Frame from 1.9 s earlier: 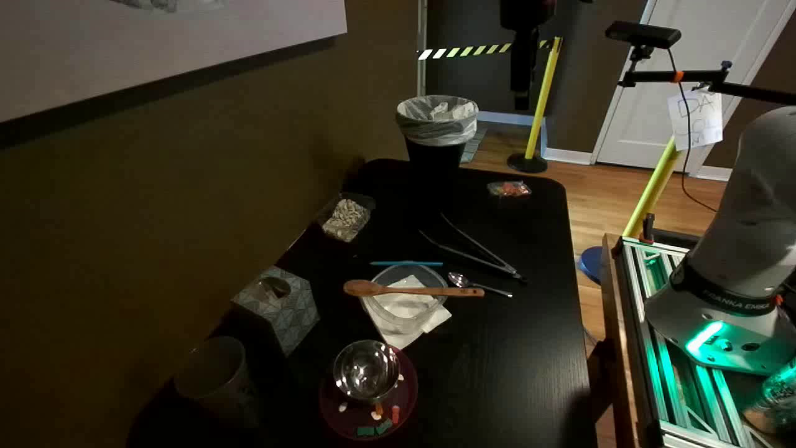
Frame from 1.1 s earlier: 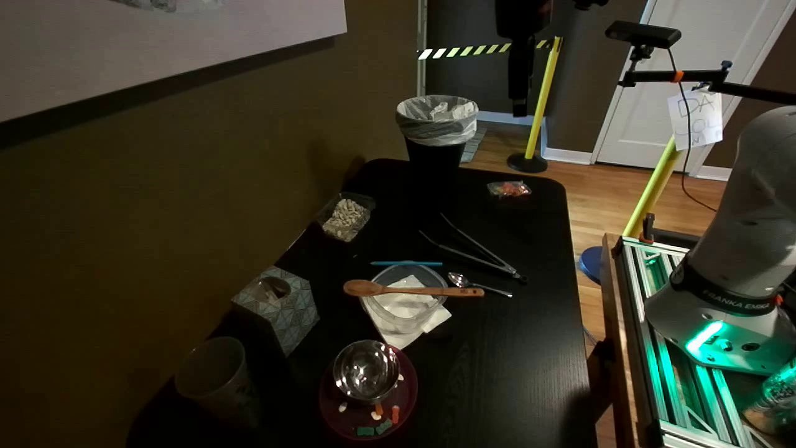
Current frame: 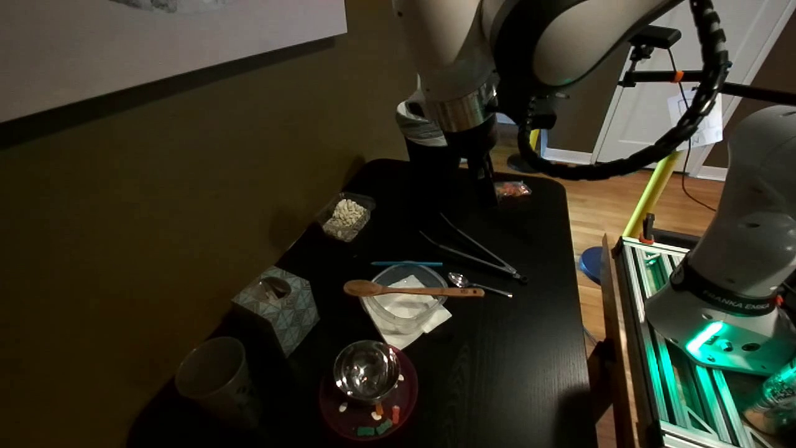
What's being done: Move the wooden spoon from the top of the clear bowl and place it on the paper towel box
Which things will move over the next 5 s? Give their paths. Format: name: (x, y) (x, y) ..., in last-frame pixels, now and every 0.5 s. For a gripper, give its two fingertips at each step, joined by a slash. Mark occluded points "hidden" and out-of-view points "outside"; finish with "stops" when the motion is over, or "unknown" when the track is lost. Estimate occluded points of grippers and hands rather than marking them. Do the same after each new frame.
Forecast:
wooden spoon: (412, 290) (412, 290) (412, 290) (412, 290) (412, 290) (412, 290) (412, 289) (410, 285) (398, 274) (406, 262) hidden
gripper: (485, 173)/(493, 209) (436, 195)/(449, 227) (427, 221)/(441, 251) (410, 237)/(416, 264) (410, 260)/(415, 287) (403, 272)/(406, 301) (400, 279)/(400, 298) (398, 290)/(398, 295) (387, 285)/(387, 287) (400, 268)/(401, 269) (436, 241)/(437, 243)

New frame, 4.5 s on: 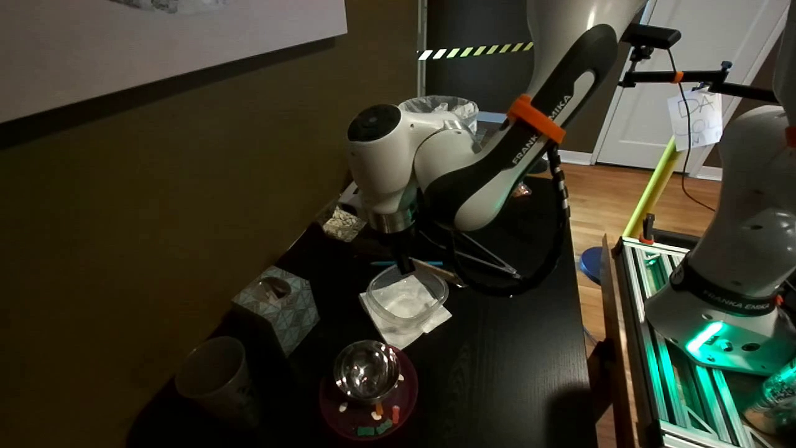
gripper: (402, 266)/(403, 268) (438, 240)/(439, 241) (444, 255)/(445, 256) (441, 257)/(443, 259) (396, 278)/(399, 279) (338, 290)/(341, 290) (310, 285)/(313, 285) (276, 266)/(279, 266) (266, 274)/(269, 273) (271, 281)/(273, 281) (274, 277)/(276, 277)

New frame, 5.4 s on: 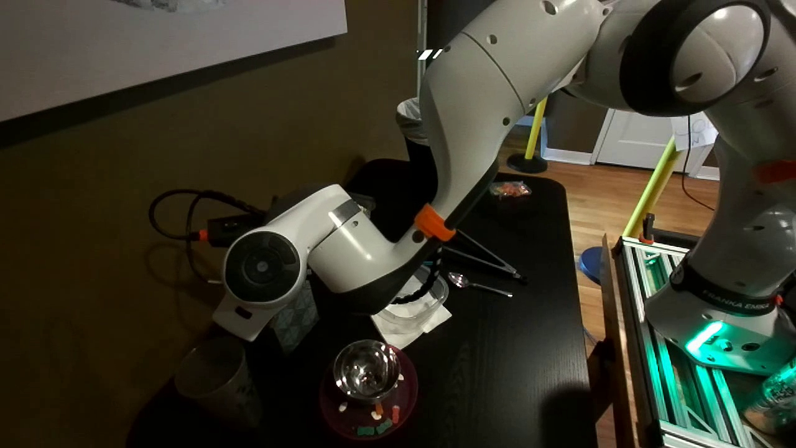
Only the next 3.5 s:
gripper: (276, 279)/(278, 279) (272, 294)/(274, 293) (266, 295)/(268, 294) (261, 291)/(264, 290) (258, 293)/(270, 290) (241, 294)/(279, 287) (226, 302)/(277, 293) (229, 312)/(281, 294)

